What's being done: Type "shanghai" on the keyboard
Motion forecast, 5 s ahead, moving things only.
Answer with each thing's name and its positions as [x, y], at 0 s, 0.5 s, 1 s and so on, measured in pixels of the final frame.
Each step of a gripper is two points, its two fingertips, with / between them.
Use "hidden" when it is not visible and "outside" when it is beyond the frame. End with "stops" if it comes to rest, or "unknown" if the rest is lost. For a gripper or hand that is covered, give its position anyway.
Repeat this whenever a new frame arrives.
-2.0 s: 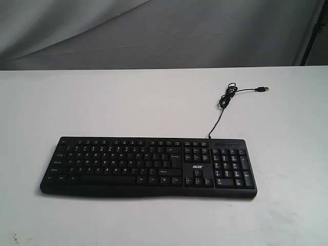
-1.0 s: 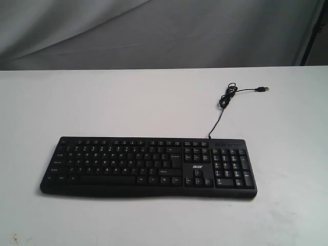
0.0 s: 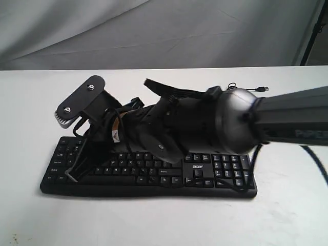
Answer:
robot's right gripper: [88, 137]/[88, 137] [74, 137]/[74, 137] [69, 153]/[69, 153] [67, 158]/[67, 158] [71, 154]/[71, 154] [74, 157]/[74, 157] [75, 159]/[75, 159] [84, 145]/[84, 145] [108, 149]/[108, 149] [108, 152]/[108, 152] [107, 155]/[107, 155]

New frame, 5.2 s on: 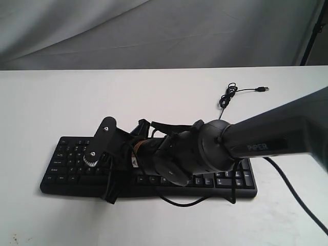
robot's right gripper: [108, 157]/[108, 157] [108, 157]/[108, 157] [109, 160]/[109, 160] [112, 157]/[112, 157] [112, 157]/[112, 157] [98, 147]/[98, 147] [63, 154]/[63, 154] [62, 157]/[62, 157] [63, 156]/[63, 156] stops

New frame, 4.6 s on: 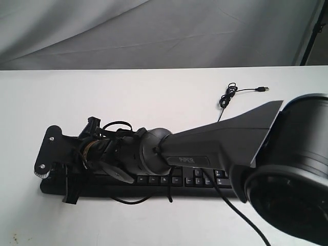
robot's right gripper: [65, 159]/[65, 159] [65, 153]/[65, 153] [113, 156]/[113, 156] [114, 162]/[114, 162] [113, 163]/[113, 163] [111, 159]/[111, 159] [99, 153]/[99, 153] [100, 157]/[100, 157] [100, 159]/[100, 159] [105, 149]/[105, 149] [108, 153]/[108, 153]

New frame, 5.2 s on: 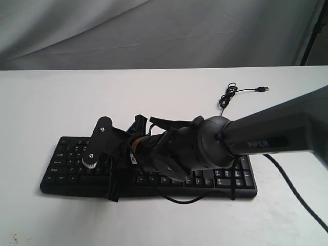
robot's right gripper: [108, 155]/[108, 155] [109, 158]/[109, 158] [110, 159]/[110, 159] [110, 159]/[110, 159] [78, 141]/[78, 141] [65, 155]/[65, 155] [64, 156]/[64, 156] [64, 156]/[64, 156] [65, 160]/[65, 160] [65, 160]/[65, 160] [98, 140]/[98, 140]

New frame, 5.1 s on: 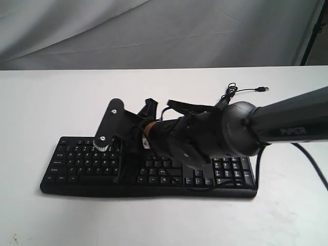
robot's right gripper: [114, 139]/[114, 139] [123, 145]/[123, 145] [126, 144]/[126, 144] [128, 148]/[128, 148] [129, 150]/[129, 150] [126, 136]/[126, 136] [165, 145]/[165, 145] [242, 160]/[242, 160] outside outside outside

